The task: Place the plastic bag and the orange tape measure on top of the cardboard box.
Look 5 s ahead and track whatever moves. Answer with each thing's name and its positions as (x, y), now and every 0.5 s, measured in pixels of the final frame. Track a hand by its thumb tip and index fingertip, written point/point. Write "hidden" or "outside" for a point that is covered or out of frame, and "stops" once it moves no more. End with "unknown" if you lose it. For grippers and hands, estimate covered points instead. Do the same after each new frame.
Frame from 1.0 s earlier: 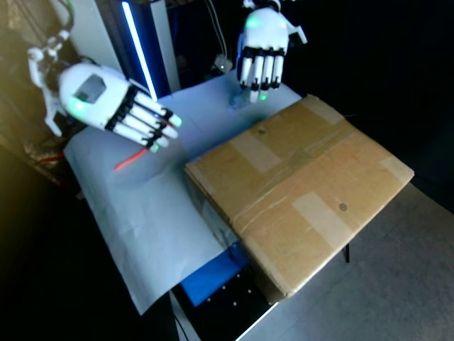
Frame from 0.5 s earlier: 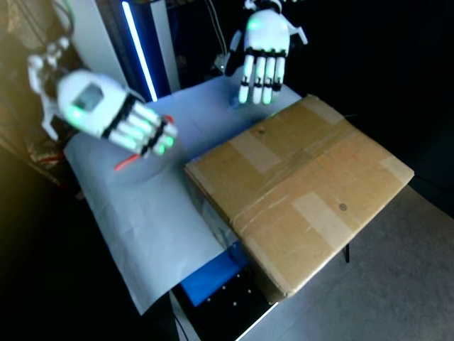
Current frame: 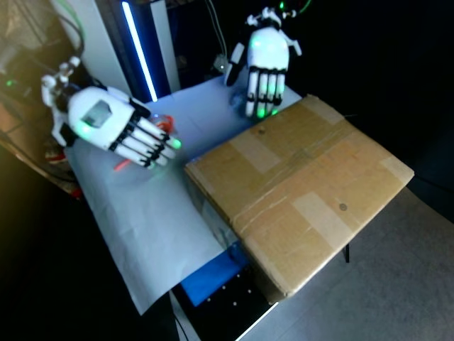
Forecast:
orange tape measure: (161, 127) (161, 127) (161, 127) (163, 128) (166, 126) (166, 113) (175, 99) (200, 90) (238, 107) (265, 136) (275, 164)
small plastic bag: (246, 99) (246, 99) (246, 99) (255, 99) (266, 94) (275, 73) (283, 54) (295, 54) (303, 65) (305, 94) (310, 113)
left robot hand: (150, 117)/(177, 144) (152, 120)/(179, 149) (151, 128)/(181, 160) (155, 129)/(176, 148) (160, 122)/(179, 144) (160, 107)/(180, 128) (169, 91)/(188, 111) (192, 80)/(213, 94) (228, 95)/(253, 107) (254, 124)/(279, 144) (267, 151)/(291, 177)
right robot hand: (228, 84)/(249, 115) (226, 87)/(249, 118) (233, 94)/(250, 121) (246, 96)/(253, 114) (256, 90)/(262, 106) (267, 65)/(274, 85) (276, 44)/(283, 69) (289, 40)/(296, 72) (297, 48)/(304, 85) (297, 75)/(306, 115) (302, 92)/(312, 133)

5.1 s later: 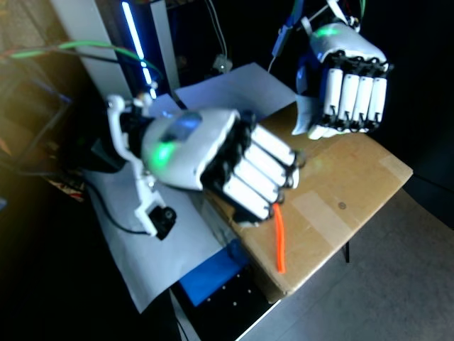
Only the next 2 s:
orange tape measure: (277, 170) (277, 166) (271, 153) stops
small plastic bag: (311, 117) (307, 124) (302, 124) stops
left robot hand: (270, 156)/(294, 184) (273, 154)/(314, 183) (266, 143)/(302, 174) (255, 123)/(294, 147) (254, 90)/(296, 103)
right robot hand: (303, 96)/(314, 136) (299, 101)/(307, 143) (297, 101)/(309, 153) (292, 94)/(333, 148) (295, 83)/(353, 117)

